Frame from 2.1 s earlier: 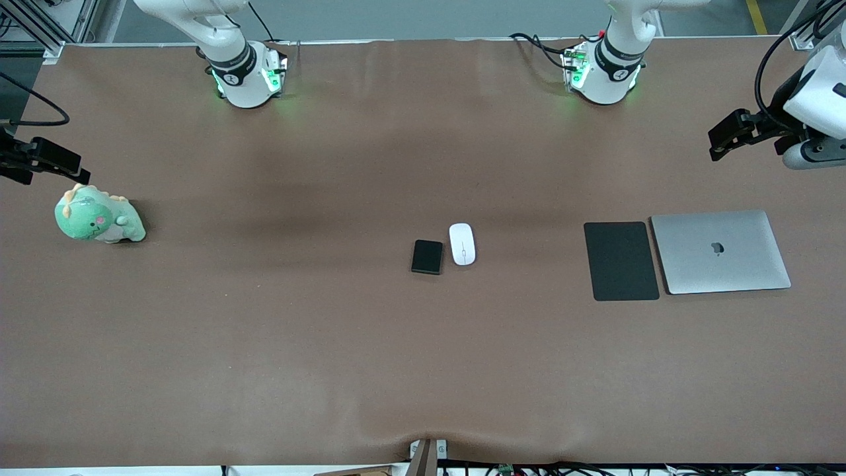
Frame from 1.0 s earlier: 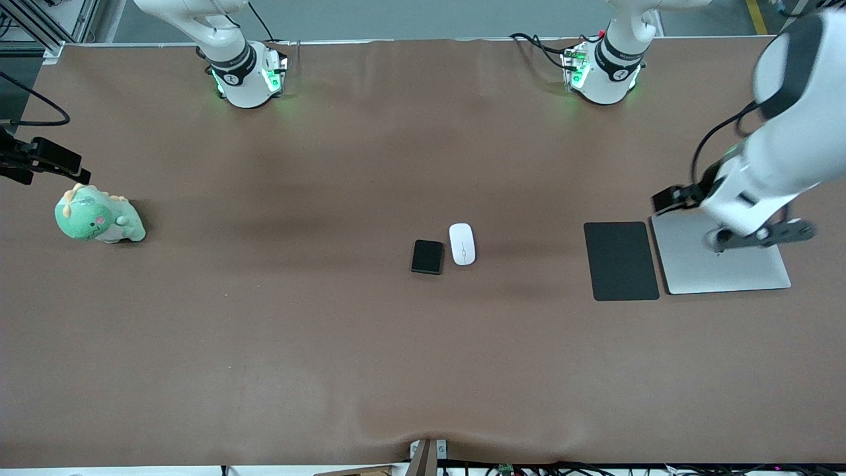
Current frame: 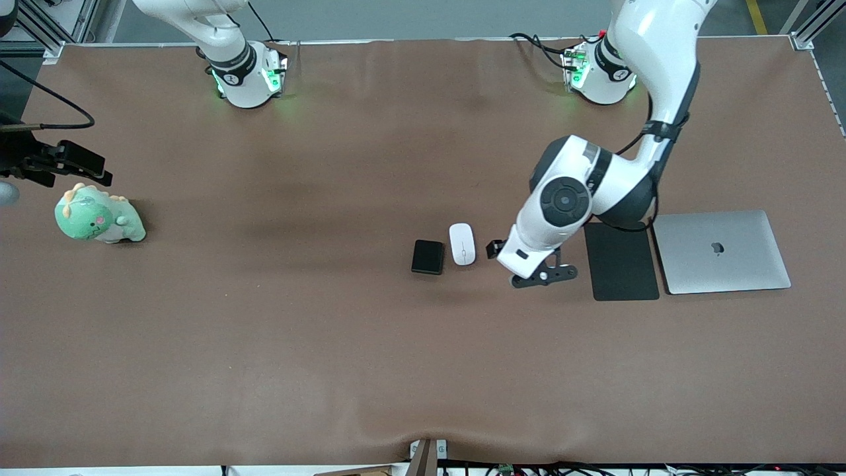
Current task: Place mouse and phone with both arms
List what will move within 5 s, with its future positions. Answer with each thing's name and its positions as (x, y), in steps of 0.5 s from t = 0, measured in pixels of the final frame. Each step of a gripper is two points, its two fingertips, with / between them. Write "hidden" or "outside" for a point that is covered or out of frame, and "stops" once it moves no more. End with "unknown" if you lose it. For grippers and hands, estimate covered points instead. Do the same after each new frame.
white computer mouse: (463, 243) (463, 243) hidden hidden hidden hidden hidden (541, 239) (605, 249) (626, 255) (625, 259)
robot's left gripper: (498, 255)/(536, 248) (469, 256)/(504, 250) (449, 254)/(482, 245) (447, 254)/(479, 244) (448, 252)/(476, 244) (451, 253)/(472, 247) (471, 254)/(493, 248) (536, 256)/(560, 248) (605, 262)/(628, 254) (626, 271)/(648, 262) (617, 272)/(640, 264)
robot's right gripper: (57, 182)/(109, 181) (73, 189)/(124, 189) (117, 197)/(166, 200) (140, 205)/(187, 210) (166, 209)/(213, 212) (213, 223)/(258, 227) (267, 241)/(309, 247) (332, 258)/(371, 266) (378, 264)/(414, 271) (404, 261)/(439, 266) (407, 263)/(441, 269)

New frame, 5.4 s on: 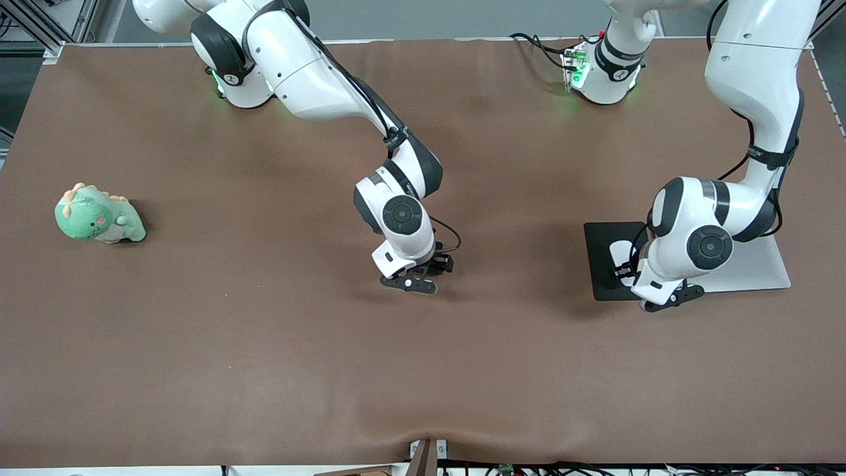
small black phone: (427, 257) (427, 257) (427, 257) (415, 262) (386, 276) (328, 284) (244, 278) (196, 274) (176, 271) (160, 266) (151, 260)
robot's left gripper: (616, 273)/(639, 265) (612, 275)/(636, 268) (609, 278)/(640, 268) (630, 279)/(668, 267) (680, 242)/(730, 229) (711, 191)/(766, 177) (691, 182)/(745, 171) (677, 191)/(729, 181) stops
robot's right gripper: (407, 265)/(440, 270) (408, 266)/(441, 272) (410, 264)/(442, 270) (412, 269)/(439, 275) (381, 287)/(411, 295) (305, 297)/(335, 306) (217, 286)/(246, 294) (165, 283)/(195, 289) (157, 286)/(185, 289) (141, 277)/(168, 279) (136, 269)/(162, 271)

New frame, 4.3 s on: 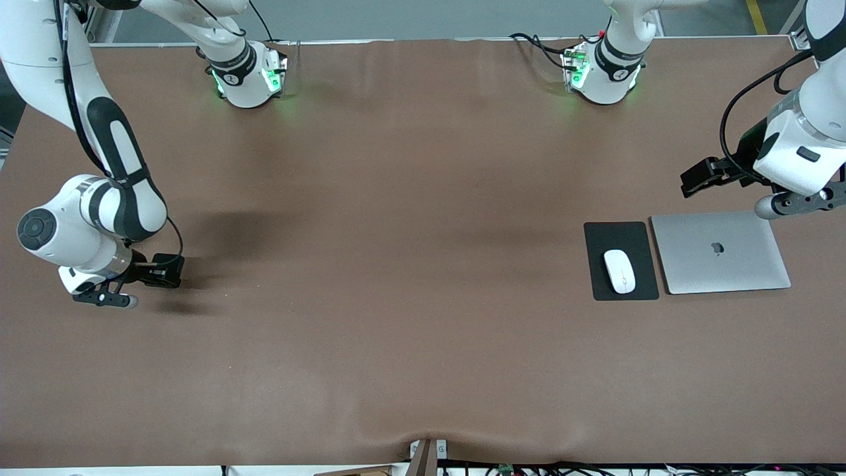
small black phone: (165, 270) (153, 262) (153, 258) stops
robot's left gripper: (686, 193)/(738, 183) (683, 192)/(735, 183) (682, 192)/(735, 183) (684, 193)/(736, 184) (685, 193)/(737, 184) (684, 193)/(737, 184) (685, 194)/(737, 184) (683, 193)/(735, 184) (674, 191)/(727, 183) (682, 168)/(737, 159) (704, 162)/(762, 154)
robot's right gripper: (148, 280)/(175, 283) (135, 272)/(162, 274) (139, 265)/(165, 267) (141, 263)/(167, 265) (138, 262)/(170, 264) (114, 274)/(149, 274) (77, 272)/(121, 266) (65, 237)/(117, 229) (26, 179)/(80, 173) (39, 168)/(92, 164) (31, 164)/(84, 164)

